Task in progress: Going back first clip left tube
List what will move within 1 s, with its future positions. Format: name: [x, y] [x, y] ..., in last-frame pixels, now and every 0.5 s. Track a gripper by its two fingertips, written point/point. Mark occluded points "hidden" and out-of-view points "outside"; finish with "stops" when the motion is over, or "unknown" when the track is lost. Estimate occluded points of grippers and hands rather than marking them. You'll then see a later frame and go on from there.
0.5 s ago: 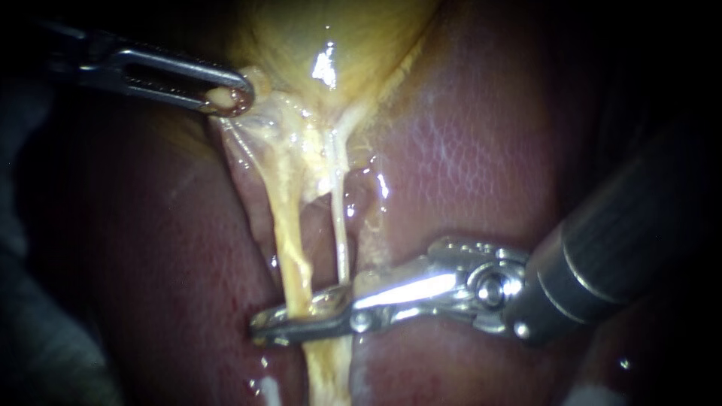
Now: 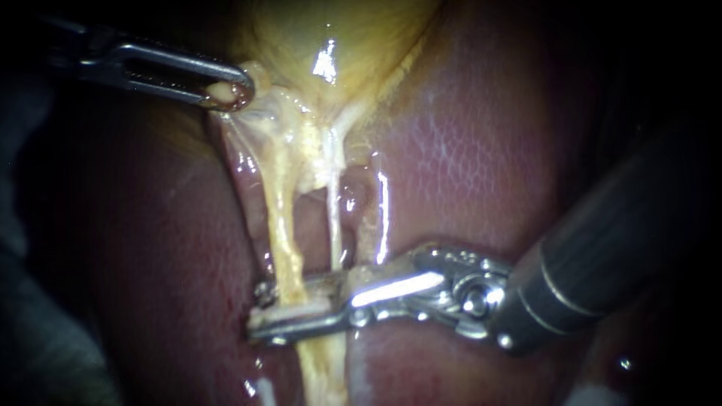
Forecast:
right gripper: [249, 335]/[257, 291] [275, 324]/[287, 270] [381, 295]/[381, 223]

